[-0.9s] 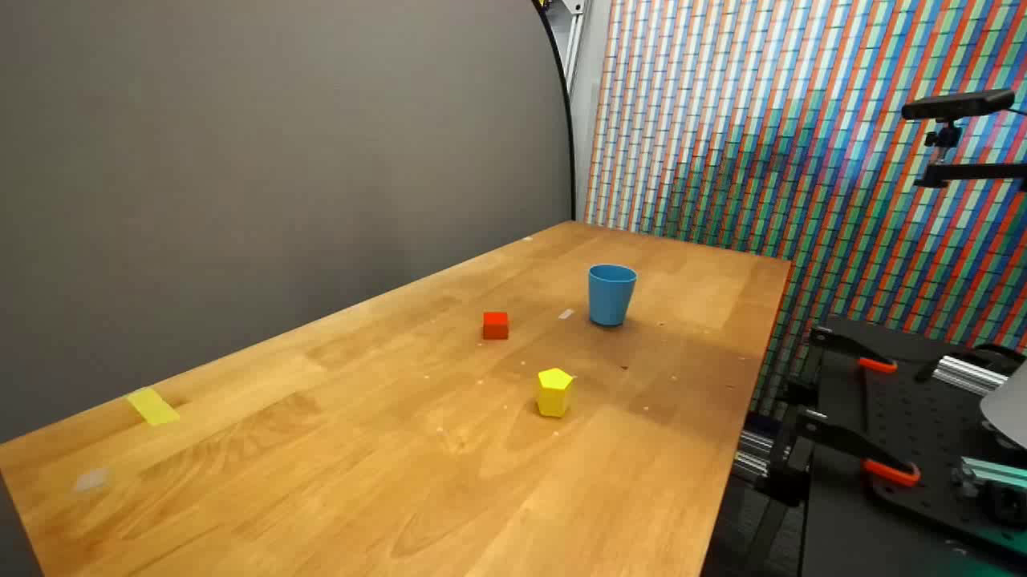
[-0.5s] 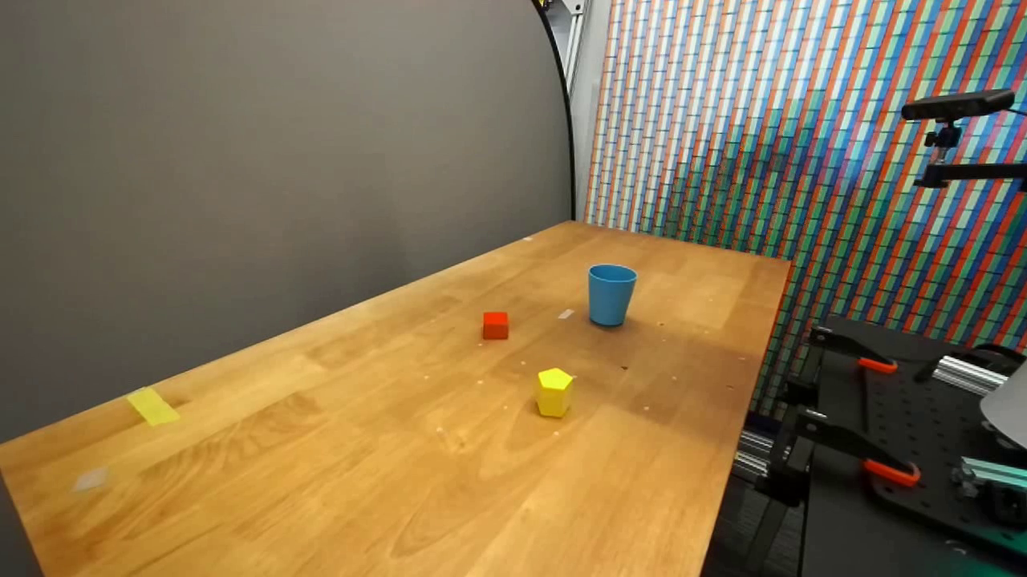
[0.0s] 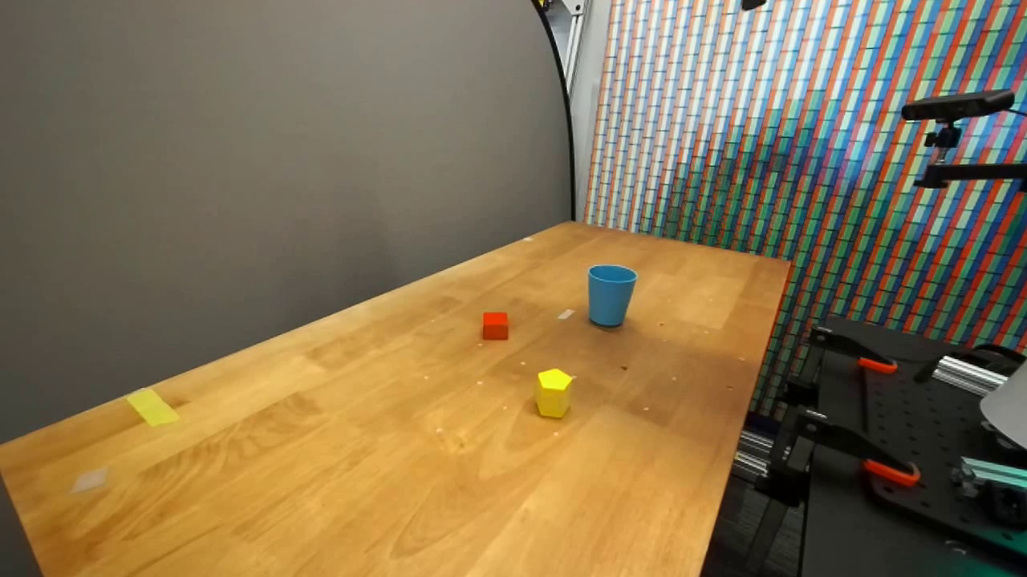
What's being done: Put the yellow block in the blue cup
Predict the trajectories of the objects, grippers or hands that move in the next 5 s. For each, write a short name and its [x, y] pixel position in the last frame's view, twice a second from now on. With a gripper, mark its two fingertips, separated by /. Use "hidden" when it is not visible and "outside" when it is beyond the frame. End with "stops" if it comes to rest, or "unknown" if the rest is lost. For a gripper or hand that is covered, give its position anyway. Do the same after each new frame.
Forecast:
yellow pentagonal block: [554, 393] [554, 393] hidden hidden hidden [554, 393] [549, 376] [546, 306] [565, 216] [602, 228] [611, 238]
gripper: [750, 9]/outside [647, 165]/[593, 174] [618, 277]/[566, 298] [621, 361]/[573, 396] [592, 386]/[550, 428] [572, 377]/[541, 420] [557, 385]/[544, 408] [537, 292]/[518, 306] [581, 211]/[558, 220] [611, 231]/[587, 239] [623, 238]/[598, 245]

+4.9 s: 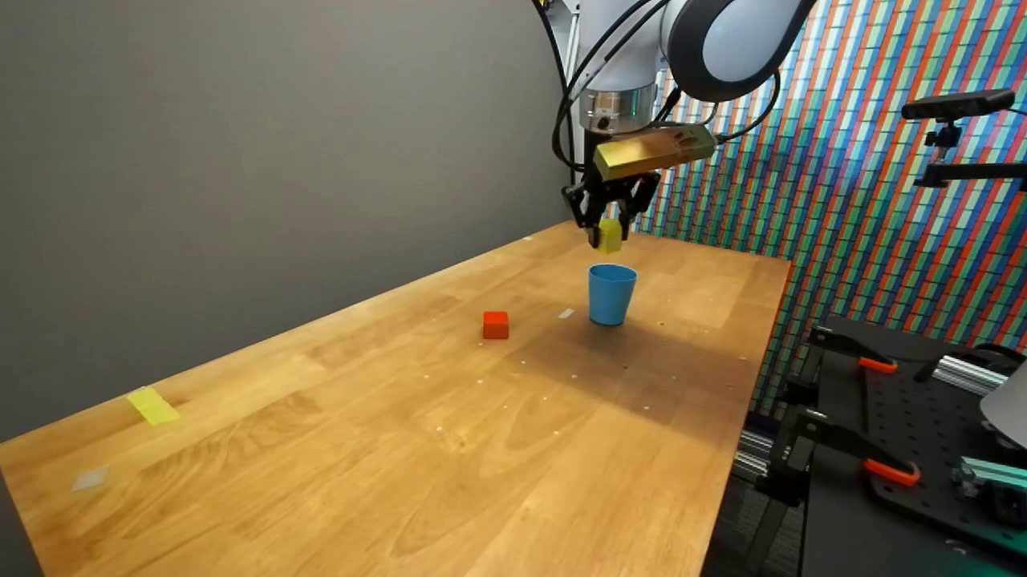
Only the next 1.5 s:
gripper: [619, 238]/[594, 245] [631, 247]/[606, 253] [636, 265]/[610, 271] [642, 256]/[590, 269]

